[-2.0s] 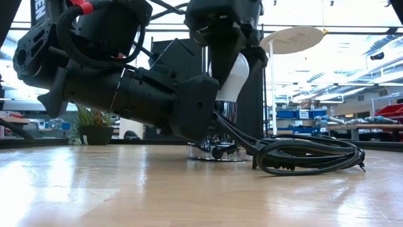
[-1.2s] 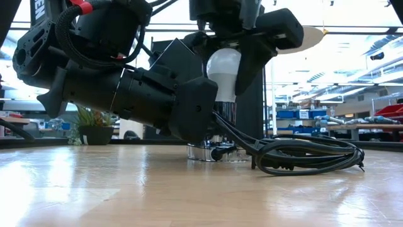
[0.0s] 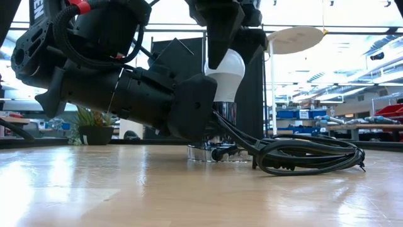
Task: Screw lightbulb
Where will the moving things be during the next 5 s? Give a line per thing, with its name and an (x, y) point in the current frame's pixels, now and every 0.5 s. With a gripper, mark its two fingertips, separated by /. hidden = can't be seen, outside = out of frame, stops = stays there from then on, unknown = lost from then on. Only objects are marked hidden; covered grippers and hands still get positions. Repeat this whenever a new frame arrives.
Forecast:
robot's right gripper: (213, 68)/(232, 82) (211, 84)/(232, 95) (215, 88)/(230, 96) (226, 89)/(222, 95) (239, 93)/(207, 91) (237, 89)/(212, 91) (217, 83)/(235, 96) (212, 90)/(241, 95) (210, 100)/(238, 102) (215, 100)/(229, 102) (229, 102)/(217, 100)

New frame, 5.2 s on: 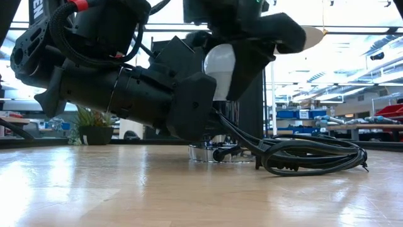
robot's right gripper: (234, 103)/(212, 98) (235, 102)/(205, 92) (228, 59)/(218, 64) (217, 64)/(235, 74) (215, 89)/(237, 95) (210, 85)/(229, 94) (225, 89)/(220, 95) (239, 95)/(209, 90) (250, 91)/(227, 91) (272, 66)/(257, 69) (259, 57)/(259, 65)

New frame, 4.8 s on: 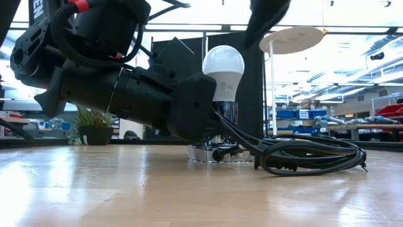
robot's right gripper: (248, 36)/(244, 49) (247, 78)/(252, 89) (219, 83)/(231, 90) (253, 110)/(267, 104) (230, 74)/(243, 84) (226, 87)/(241, 91) (252, 98)/(265, 104) (228, 82)/(239, 85) (251, 111)/(264, 114) (221, 73)/(232, 82) (249, 95)/(262, 102)

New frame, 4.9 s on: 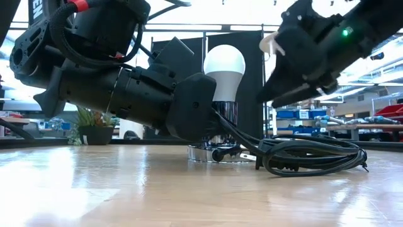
white lightbulb: (225, 75) (224, 75) (224, 76) (224, 75) (225, 75) (222, 73) (222, 75) (252, 106) (291, 132) (295, 137) (295, 136)
robot's left gripper: (221, 132)/(234, 134) (221, 132)/(234, 134) (221, 132)/(234, 133) (220, 132)/(233, 134) (220, 132)/(233, 134) (220, 132)/(233, 134) (219, 131)/(232, 133) (220, 131)/(233, 134) (218, 132)/(231, 133) (211, 131)/(229, 135) (210, 129)/(232, 133)
robot's right gripper: (256, 103)/(273, 106) (229, 79)/(239, 89) (218, 78)/(223, 86) (252, 123)/(264, 117) (226, 85)/(232, 92) (265, 129)/(279, 122) (226, 83)/(233, 90) (258, 123)/(271, 116) (261, 125)/(276, 125) (279, 97)/(274, 108) (293, 148)/(285, 141)

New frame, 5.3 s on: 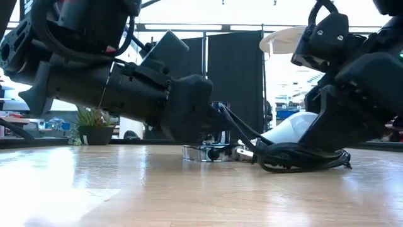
white lightbulb: (295, 135) (292, 129) (288, 104) (308, 118) (317, 136) (312, 139) (310, 139) (306, 139) (292, 139) (278, 139) (276, 139)
robot's left gripper: (211, 124)/(232, 130) (210, 119)/(231, 124) (203, 103)/(226, 107) (198, 92)/(220, 91) (201, 98)/(219, 92) (175, 80)/(187, 70) (168, 73)/(180, 64) (147, 11)/outside outside outside outside
robot's right gripper: (289, 161)/(285, 150) (287, 148)/(284, 142) (282, 110)/(287, 106) (303, 132)/(315, 124) (310, 153)/(328, 147) (307, 120)/(324, 117) (299, 64)/(313, 76) (337, 6)/(329, 32) outside/(346, 10) outside outside/(393, 2)

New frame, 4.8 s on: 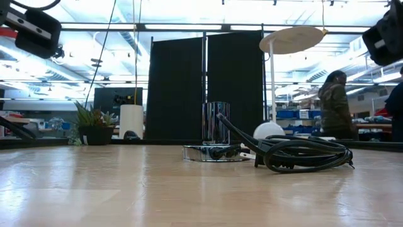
white lightbulb: (270, 139) (284, 139) (299, 139) (301, 139) (284, 139) (270, 139) (277, 139) (295, 139) (305, 139) (299, 139) (281, 139)
robot's left gripper: outside outside outside outside outside outside (2, 12)/(1, 12) (24, 56)/(23, 56) (58, 49)/(58, 49) (90, 53)/(90, 53) (104, 59)/(104, 59)
robot's right gripper: outside outside/(390, 3) outside/(390, 3) outside/(390, 5) outside/(395, 83) outside/(395, 72) outside/(395, 73) outside/(353, 57) (354, 21)/(323, 54) (316, 46)/(308, 69) (305, 60)/(308, 77)

